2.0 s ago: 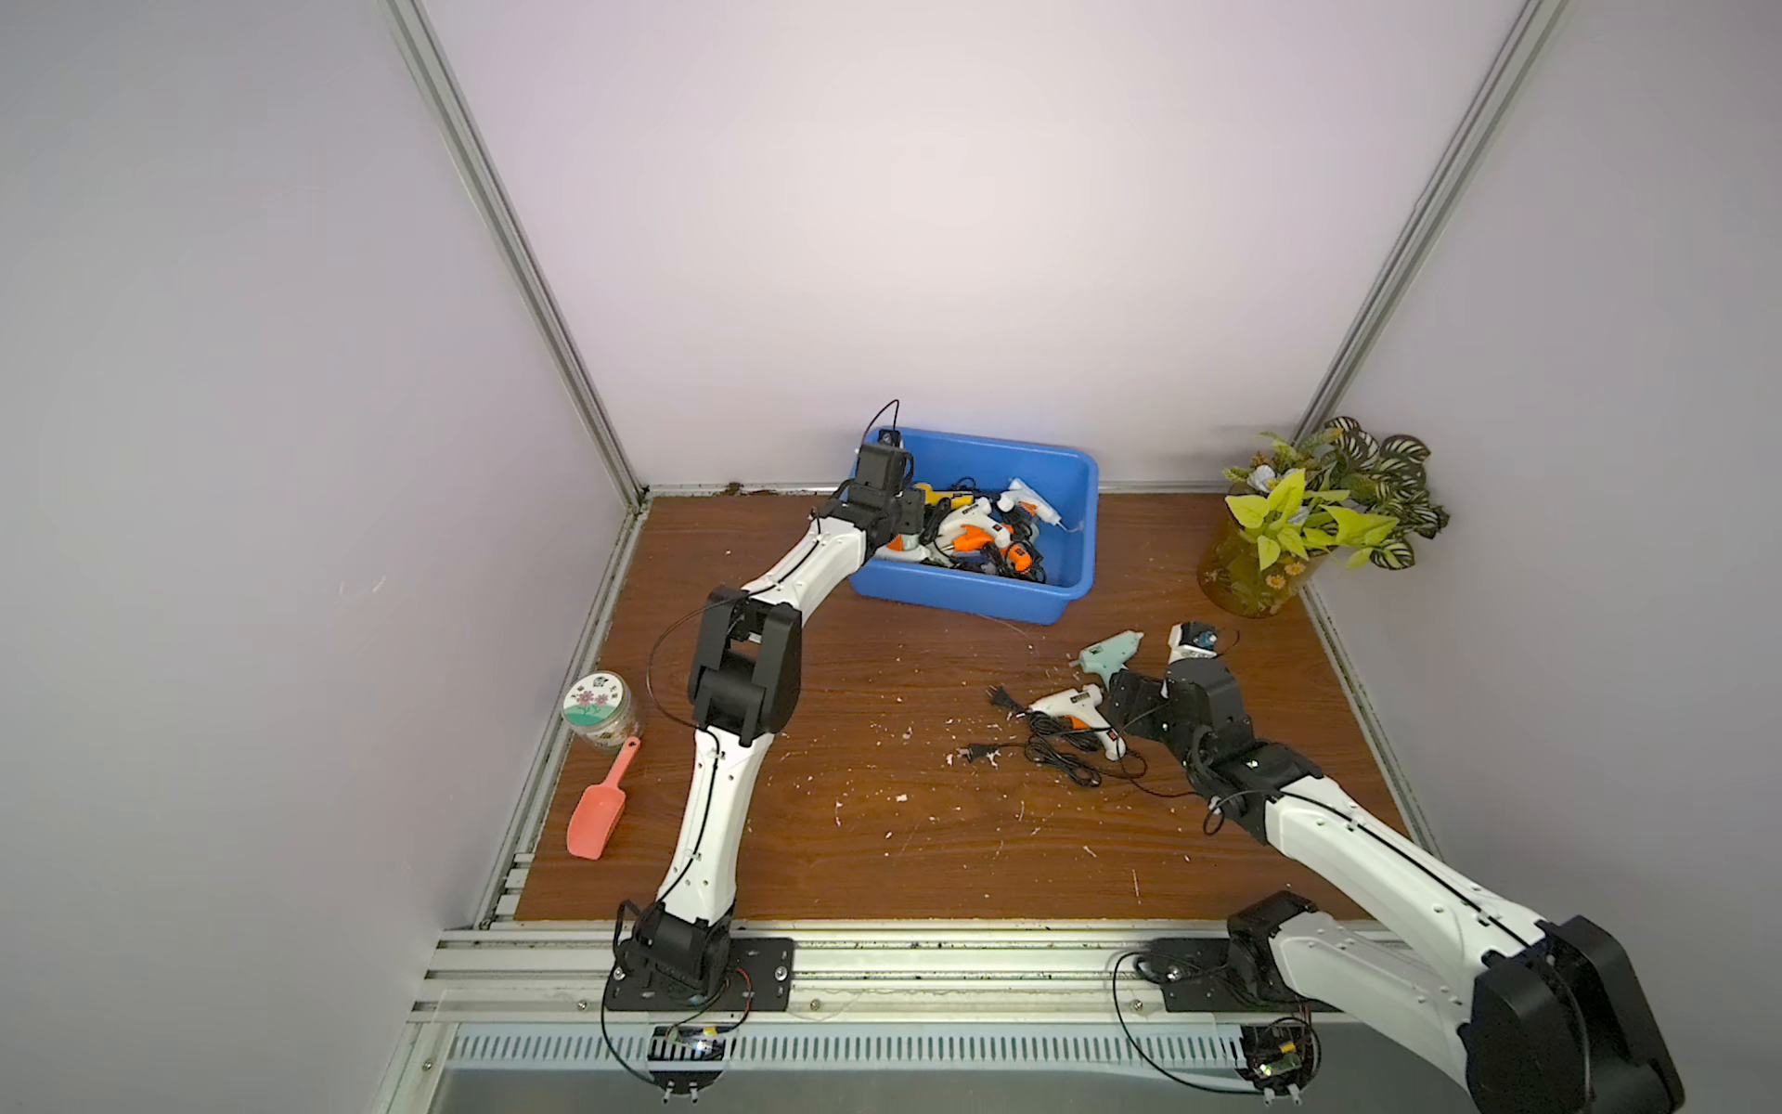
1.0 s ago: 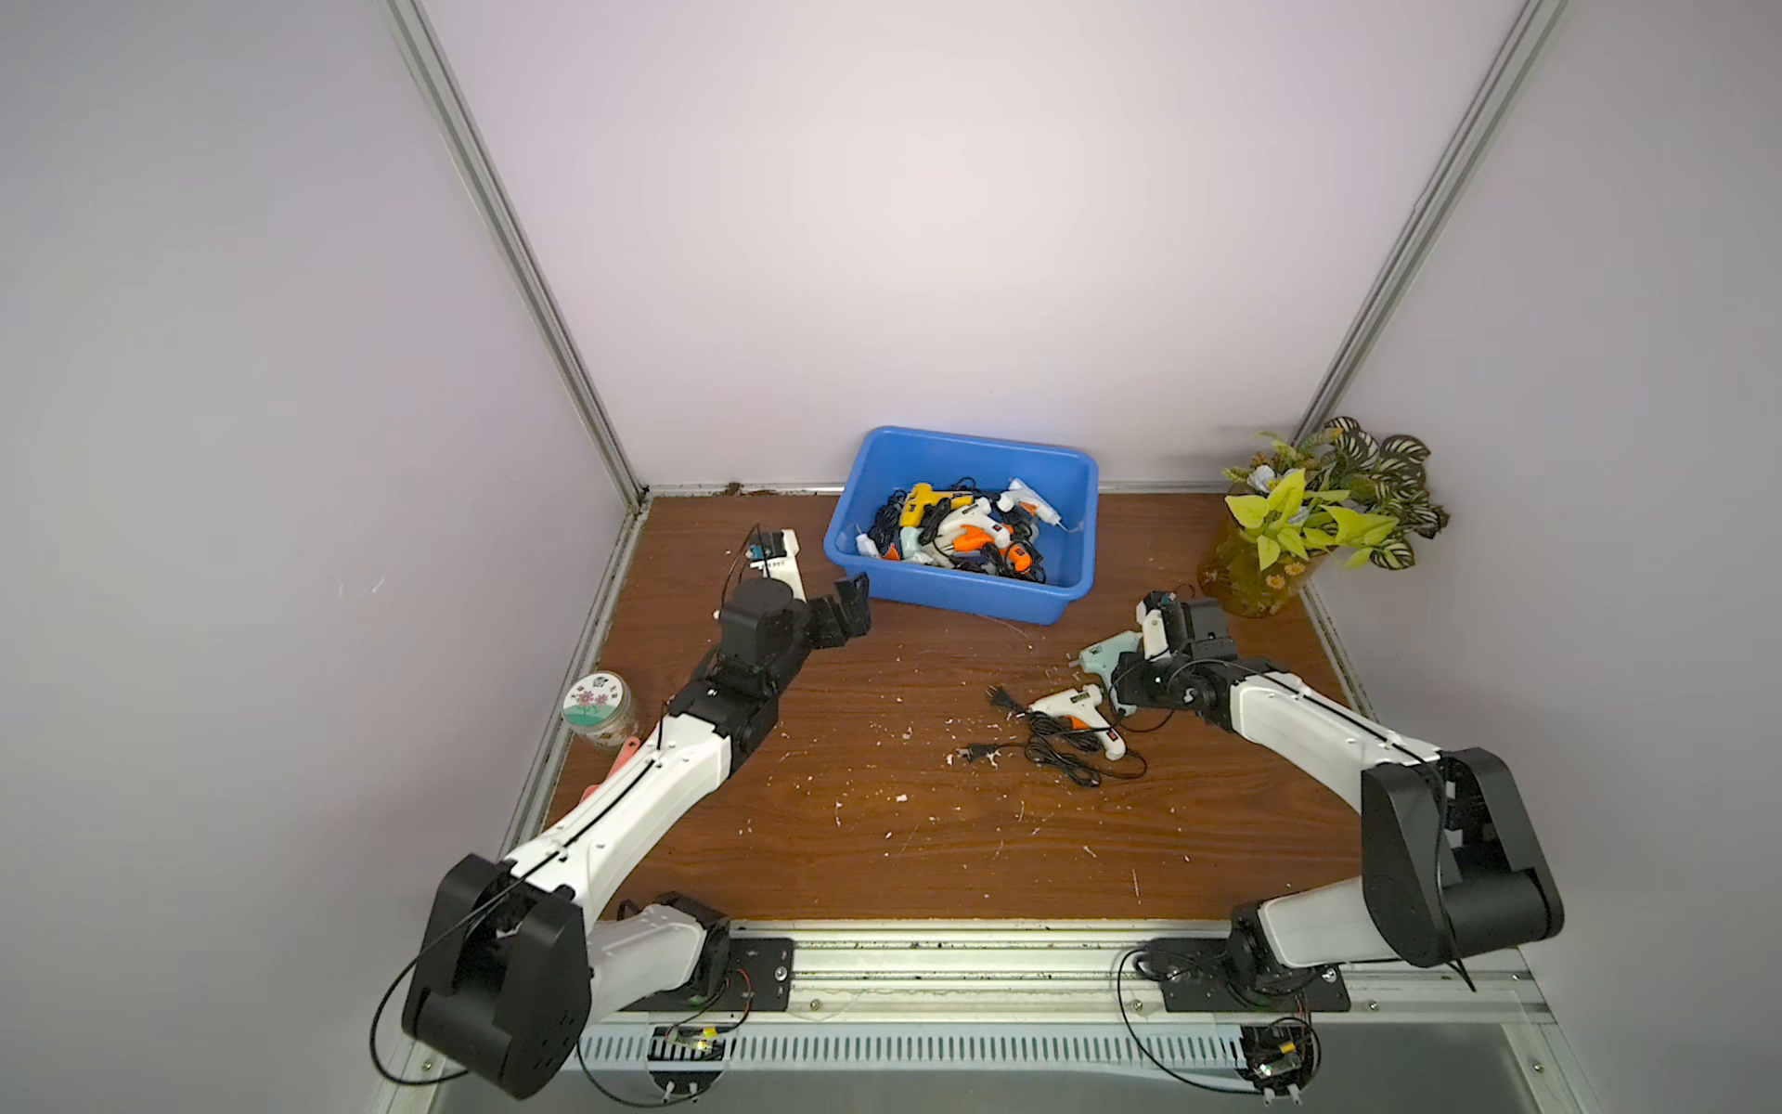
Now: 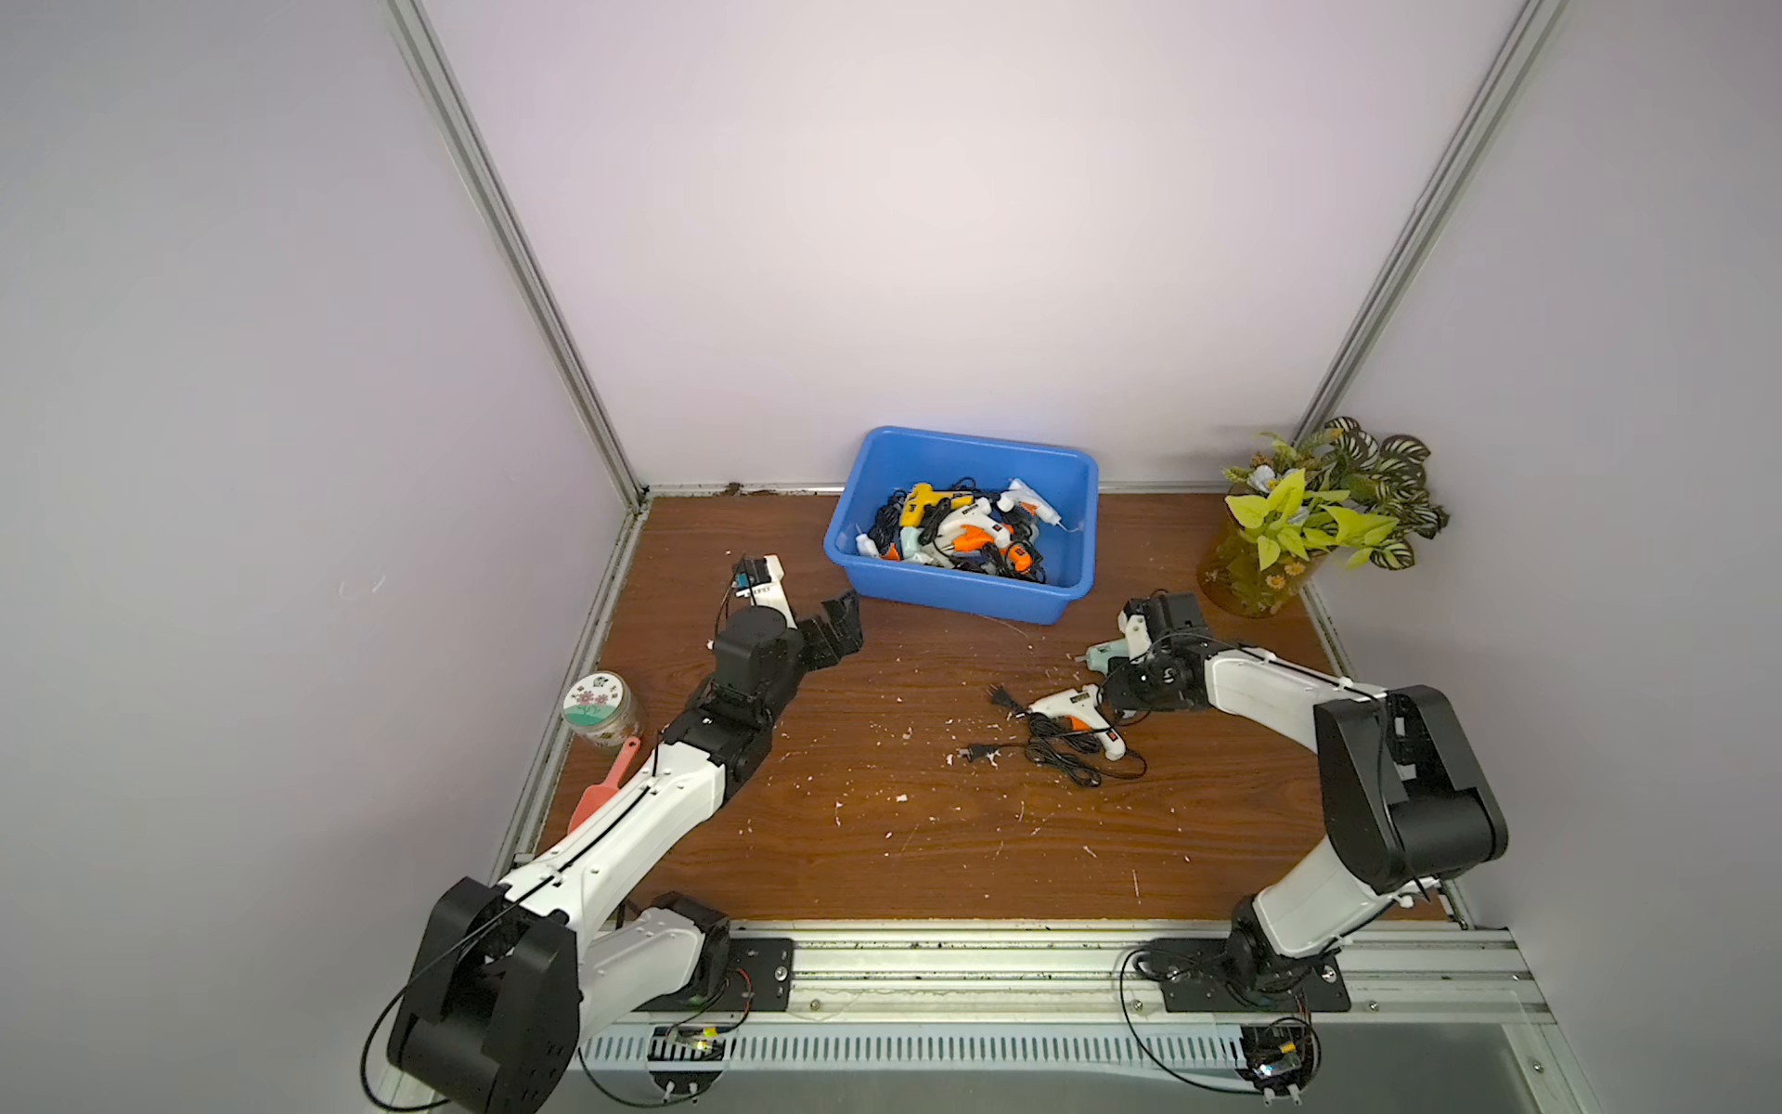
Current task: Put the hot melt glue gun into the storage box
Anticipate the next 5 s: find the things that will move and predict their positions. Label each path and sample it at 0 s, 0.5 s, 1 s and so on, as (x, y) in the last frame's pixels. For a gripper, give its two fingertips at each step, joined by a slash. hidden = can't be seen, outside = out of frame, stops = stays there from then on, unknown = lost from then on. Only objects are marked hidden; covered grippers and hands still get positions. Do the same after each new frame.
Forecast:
mint green glue gun: (1114, 663) (1125, 657) (1125, 551) (1125, 444) (1125, 337) (1072, 424) (1032, 497) (1043, 520) stops
robot's right gripper: (1105, 687)/(1128, 690) (1117, 683)/(1133, 686) (1131, 638)/(1148, 640) (1129, 489)/(1145, 490) (1096, 371)/(1111, 374) (1025, 452)/(1040, 453) (1025, 522)/(1039, 522) (1028, 526)/(1053, 527) (1016, 528)/(1051, 528) (1083, 635)/(1128, 636) (1102, 708)/(1158, 710)

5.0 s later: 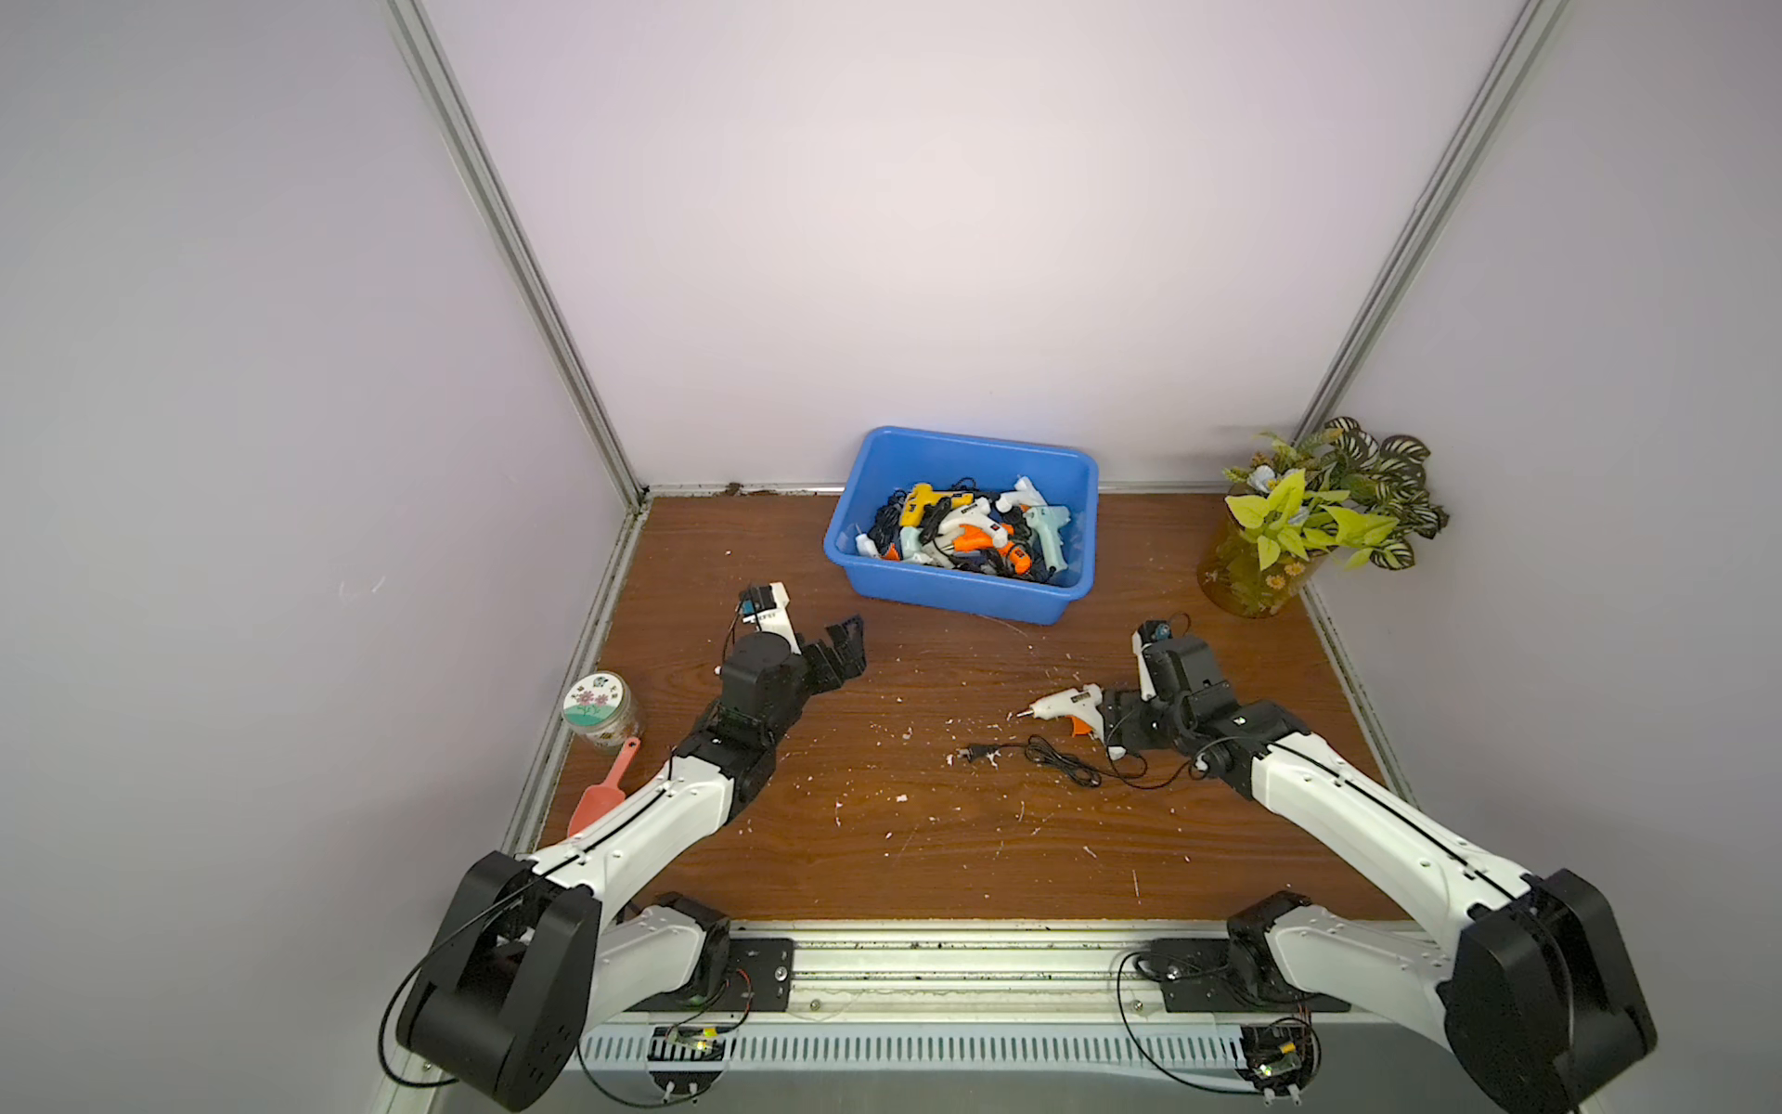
white glue gun with orange trigger: (1080, 716) (1078, 709) (1077, 703) (1075, 696) (1069, 674) (1066, 646) (1038, 534) (1001, 401) (963, 268) (930, 356) (902, 454)
robot's right gripper: (1102, 708)/(1158, 710) (1099, 734)/(1140, 736) (1093, 739)/(1127, 740) (1085, 727)/(1102, 727) (1084, 709)/(1100, 710) (1077, 683)/(1092, 682) (1054, 569)/(1068, 567) (1031, 385)/(1046, 383) (963, 315)/(978, 314) (933, 396)/(946, 398) (909, 482)/(922, 485)

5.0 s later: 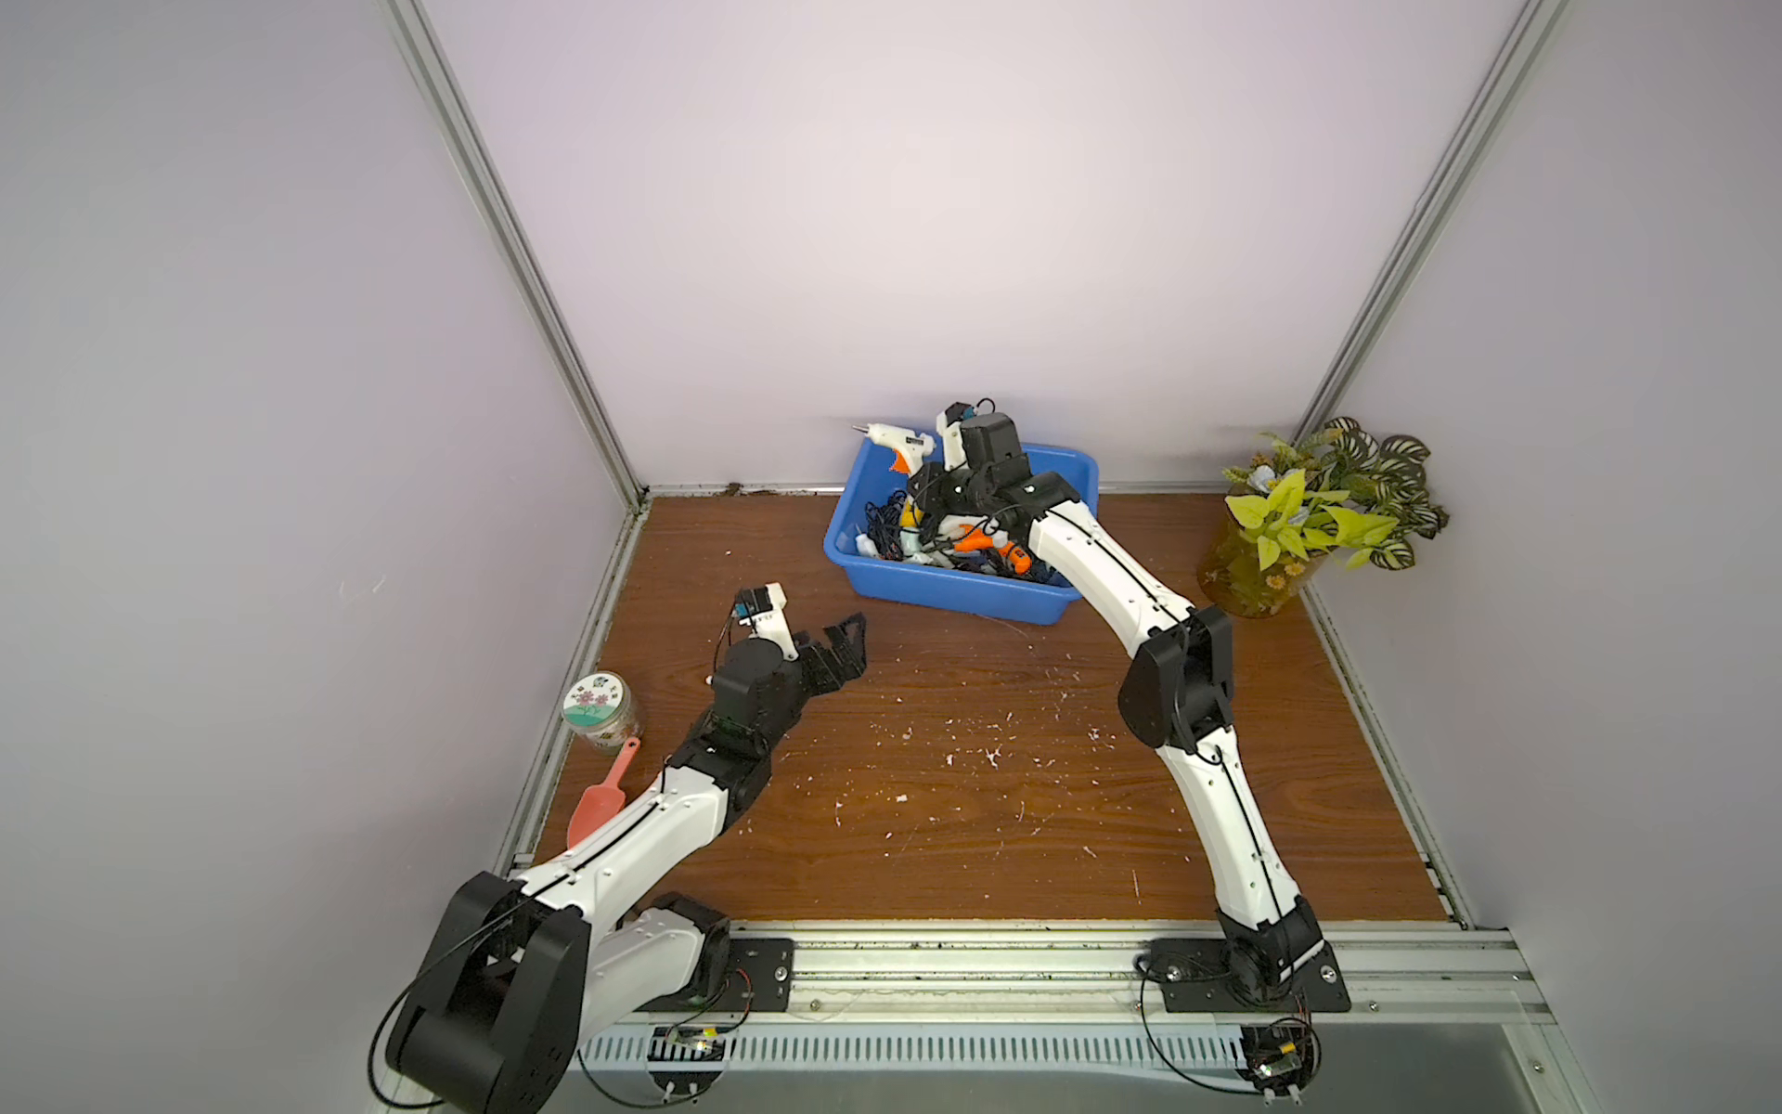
white glue gun with orange trigger: (902, 454) (922, 490) (930, 512) stops
robot's left gripper: (810, 634)/(861, 616) (805, 639)/(857, 620) (804, 639)/(856, 621) (798, 640)/(852, 622) (772, 643)/(830, 625) (740, 663)/(804, 652) (720, 673)/(791, 667) (694, 668)/(767, 660) (697, 656)/(767, 650) (703, 649)/(771, 647) (706, 640)/(772, 640)
robot's right gripper: (909, 482)/(922, 485) (934, 517)/(949, 516) (948, 534)/(962, 533) (943, 503)/(968, 501) (977, 489)/(1021, 486) (1074, 633)/(1143, 629) (1156, 692)/(1233, 696) (1211, 661)/(1293, 680) (1199, 664)/(1277, 677) (1194, 653)/(1270, 660) (1168, 660)/(1240, 656)

